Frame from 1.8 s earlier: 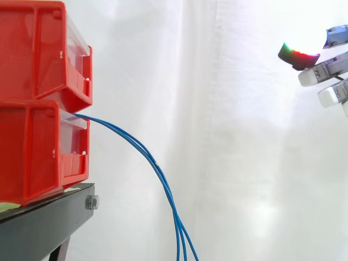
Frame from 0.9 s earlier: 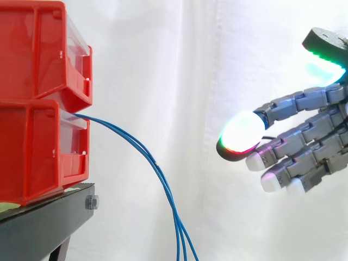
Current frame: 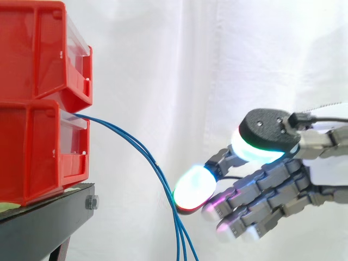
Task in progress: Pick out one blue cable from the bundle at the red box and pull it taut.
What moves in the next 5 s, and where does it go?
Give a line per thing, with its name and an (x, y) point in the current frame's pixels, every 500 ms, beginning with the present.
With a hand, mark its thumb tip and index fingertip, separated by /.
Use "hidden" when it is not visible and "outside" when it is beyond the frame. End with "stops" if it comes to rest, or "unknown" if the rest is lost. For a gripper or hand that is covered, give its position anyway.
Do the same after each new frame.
blue cable with small tag: (157, 164) (157, 164) (157, 164) (158, 163) (163, 162) (169, 160) (174, 159) (177, 158) (181, 157) (186, 156) (190, 155)
plain blue cable 1: (153, 166) (153, 166) (153, 166) (153, 165) (157, 163) (160, 161) (163, 159) (165, 158) (167, 158) (166, 159) (150, 163)
plain blue cable 2: (155, 165) (155, 165) (155, 165) (156, 165) (160, 161) (165, 158) (169, 155) (173, 153) (177, 152) (181, 151) (185, 154)
five-fingered robot hand: (241, 148)/(185, 196) (207, 153)/(152, 208) (194, 153)/(139, 207) (183, 153)/(130, 204) (179, 153)/(134, 197) (176, 153)/(138, 190) (173, 152)/(142, 183) (176, 153)/(148, 182) (178, 154)/(153, 180) (184, 163)/(159, 176) (188, 162)/(160, 175)

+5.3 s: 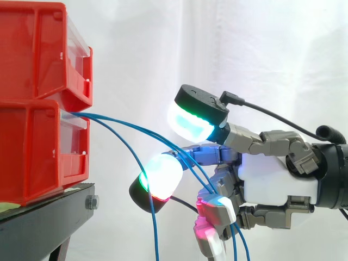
blue cable with small tag: (186, 154) (190, 157) (191, 157) (200, 152) (198, 153) (197, 138) (195, 139) (196, 139) (198, 137) (199, 136) (195, 137)
plain blue cable 2: (182, 158) (184, 159) (185, 160) (196, 156) (195, 154) (192, 135) (190, 137) (187, 141) (182, 146) (173, 151) (159, 157)
five-fingered robot hand: (177, 121)/(153, 183) (175, 136)/(156, 182) (183, 148)/(164, 182) (189, 132)/(179, 181) (192, 133)/(179, 177) (184, 102)/(169, 150) (181, 115)/(168, 151) (184, 128)/(169, 150) (192, 140)/(170, 146) (193, 137)/(170, 145) (186, 113)/(168, 147)

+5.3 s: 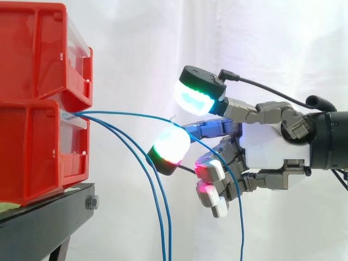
blue cable with small tag: (193, 138) (191, 142) (196, 142) (202, 138) (204, 136) stops
five-fingered robot hand: (182, 99)/(166, 148) (184, 114)/(166, 159) (185, 115)/(165, 161) (182, 104)/(164, 149) (180, 115)/(165, 146) (181, 115)/(165, 147) (181, 110)/(165, 145) (181, 110)/(167, 143) (182, 113)/(170, 141) (183, 114)/(173, 139) (186, 116)/(177, 141)

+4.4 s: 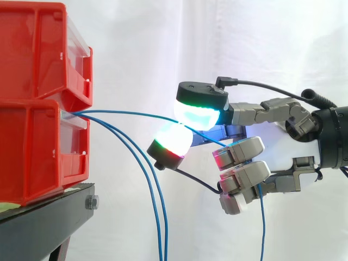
blue cable with small tag: (201, 134) (202, 135) (203, 133) (203, 131) (203, 131) (203, 133) (203, 134) (210, 139) (230, 146) (243, 154) (244, 143)
plain blue cable 1: (142, 165) (141, 165) (140, 165) (140, 165) (140, 165) (140, 165) (140, 165) (138, 160) (148, 157) (162, 150) (162, 149)
plain blue cable 2: (148, 160) (147, 161) (147, 161) (147, 160) (147, 160) (147, 160) (147, 161) (148, 156) (156, 153) (168, 147) (170, 146)
five-fingered robot hand: (182, 114)/(172, 139) (186, 116)/(176, 141) (187, 113)/(178, 141) (187, 108)/(180, 140) (189, 111)/(180, 140) (189, 115)/(181, 140) (190, 117)/(182, 141) (207, 127)/(199, 151) (248, 142)/(241, 166) (284, 155)/(276, 179) (279, 143)/(269, 164)

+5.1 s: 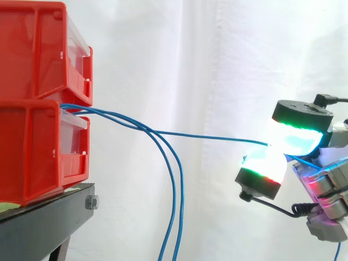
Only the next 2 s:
robot's hand: (332, 163) (328, 159) (326, 160) (323, 162) (322, 162)

